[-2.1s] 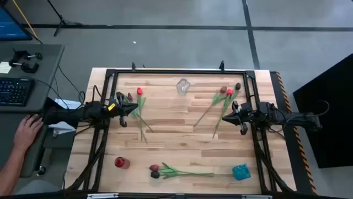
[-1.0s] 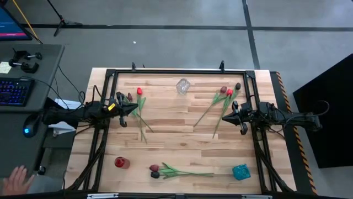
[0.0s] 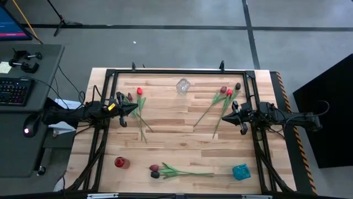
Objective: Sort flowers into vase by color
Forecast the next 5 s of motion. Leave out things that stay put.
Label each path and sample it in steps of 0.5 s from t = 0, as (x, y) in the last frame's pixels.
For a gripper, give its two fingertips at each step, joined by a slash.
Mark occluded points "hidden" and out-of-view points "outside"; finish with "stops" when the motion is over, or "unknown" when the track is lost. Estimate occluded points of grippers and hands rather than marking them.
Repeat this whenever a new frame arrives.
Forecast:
robot's right gripper: (221, 119)/(221, 119) (221, 119)/(221, 119) (221, 119)/(221, 119) (221, 119)/(221, 119) (221, 119)/(221, 119) (221, 119)/(221, 119) (221, 119)/(221, 119) (221, 119)/(221, 119) (221, 119)/(221, 119) (221, 119)/(221, 119) (224, 104)/(224, 104)

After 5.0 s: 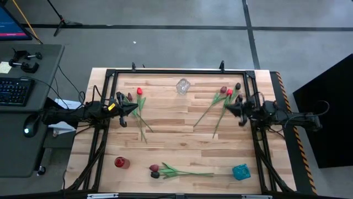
black tulip: (227, 107) (227, 107) (227, 107) (227, 107) (227, 107) (226, 106) (228, 102) (238, 95) (246, 117) (254, 139) (262, 162)
robot's right gripper: (224, 104)/(224, 104) (221, 95)/(221, 95) (233, 103)/(233, 103) (229, 104)/(234, 103) (230, 100)/(237, 101) (227, 102)/(233, 103) (234, 103)/(234, 103) (232, 88)/(232, 88) (222, 112)/(222, 112) (234, 139)/(234, 139) (251, 162)/(251, 162)

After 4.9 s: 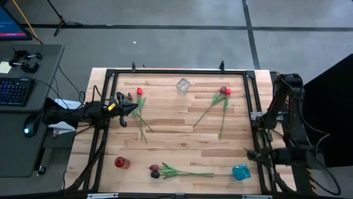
black tulip: (260, 157) (269, 182) (266, 187) (251, 177) (244, 171) (243, 172) (242, 169) stops
robot's right gripper: (249, 158)/(249, 158) (259, 180)/(259, 180) (253, 183)/(253, 183) (247, 175)/(247, 175) (241, 171)/(241, 171) (241, 171)/(241, 171) (244, 177)/(243, 167) (255, 175)/(253, 162) (232, 125)/(236, 116) (213, 84)/(220, 78) (185, 86)/(189, 81)

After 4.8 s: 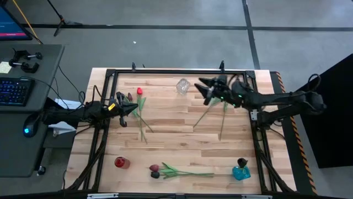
mauve tulip: (177, 171) (177, 171) (177, 171) (177, 171) (177, 171) (177, 171) (177, 171) (177, 170) (176, 168) (175, 165) (175, 164)
robot's right gripper: (194, 85)/(198, 80) (170, 86)/(173, 80) (167, 118)/(168, 112) (178, 161)/(176, 153) (182, 166)/(181, 158) (188, 182)/(185, 174) (187, 182)/(185, 175) (186, 182)/(185, 176) (184, 176)/(182, 170) (182, 170)/(181, 165) (181, 167)/(181, 167)

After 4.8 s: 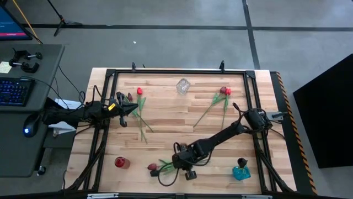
black tulip: (176, 169) (172, 176) (167, 176) (158, 150) (182, 113) (220, 92) (240, 103) (256, 132) (277, 164) (274, 177) (274, 177)
robot's right gripper: (180, 166)/(180, 165) (181, 177)/(181, 177) (174, 177)/(174, 177) (163, 153)/(163, 153) (184, 106)/(184, 106) (230, 95)/(230, 95) (239, 111)/(239, 111) (264, 152)/(264, 152) (276, 174)/(276, 174) (266, 171)/(266, 171) (267, 168)/(267, 168)

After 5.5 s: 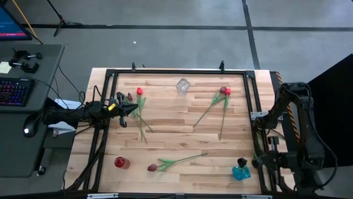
black tulip: (256, 163) (253, 169) (254, 164) (254, 159) (252, 147) (243, 125) (237, 102) (239, 146) (259, 182) (276, 190) (271, 185)
robot's right gripper: (254, 161)/(254, 161) (252, 167)/(252, 167) (250, 167)/(250, 167) (251, 159)/(251, 159) (248, 145)/(248, 145) (243, 126)/(243, 126) (239, 103)/(239, 103) (240, 140)/(240, 140) (281, 193)/(281, 193) (269, 192)/(269, 192) (260, 178)/(260, 178)

